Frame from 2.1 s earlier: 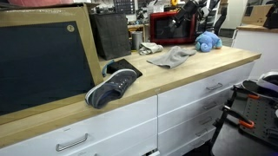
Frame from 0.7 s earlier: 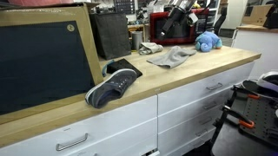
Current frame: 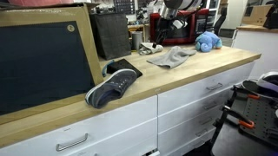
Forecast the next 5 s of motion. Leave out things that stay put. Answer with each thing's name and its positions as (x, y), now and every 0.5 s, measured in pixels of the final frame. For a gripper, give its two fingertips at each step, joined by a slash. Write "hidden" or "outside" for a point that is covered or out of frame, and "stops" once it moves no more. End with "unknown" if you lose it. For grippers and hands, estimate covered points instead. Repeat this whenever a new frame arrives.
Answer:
gripper: (160, 45)/(154, 48) (162, 48)/(155, 51) (163, 54)/(157, 58) (157, 54)/(153, 56) (152, 57)/(152, 57) (152, 60)/(152, 60) (151, 62)/(151, 62) (149, 62)/(149, 62) (145, 64)/(145, 64) (145, 61)/(141, 62) (160, 50)/(155, 51)

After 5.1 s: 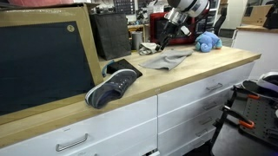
gripper: (161, 50)/(157, 51) (164, 46)/(162, 47) (167, 46)/(165, 49) (167, 45)/(164, 50) (174, 48)/(172, 56) (172, 50)/(169, 58) (170, 50)/(167, 59) (173, 54)/(169, 63) (169, 62)/(164, 70) (164, 60)/(160, 69) (166, 64)/(162, 71)

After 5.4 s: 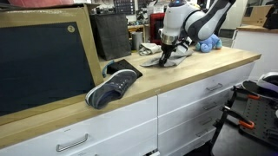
grey cloth: (168, 58) (167, 56) (167, 54) (171, 52) (174, 50) (176, 50) stops
gripper: (164, 63)/(163, 66) (162, 57)/(161, 58) (163, 51)/(162, 52) (168, 44)/(167, 44) (176, 44)/(175, 45) (184, 44)/(182, 44) (184, 34)/(177, 36) (175, 30)/(166, 31) (177, 40)/(172, 42) (182, 46)/(182, 46) (186, 55)/(186, 55)

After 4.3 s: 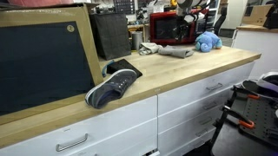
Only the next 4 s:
gripper: (180, 41)/(177, 42) (185, 51)/(185, 51) (184, 56)/(184, 56) (178, 59)/(178, 59) (177, 59)/(176, 59) (184, 38)/(181, 39) (189, 22)/(186, 23) (186, 9)/(183, 9) outside

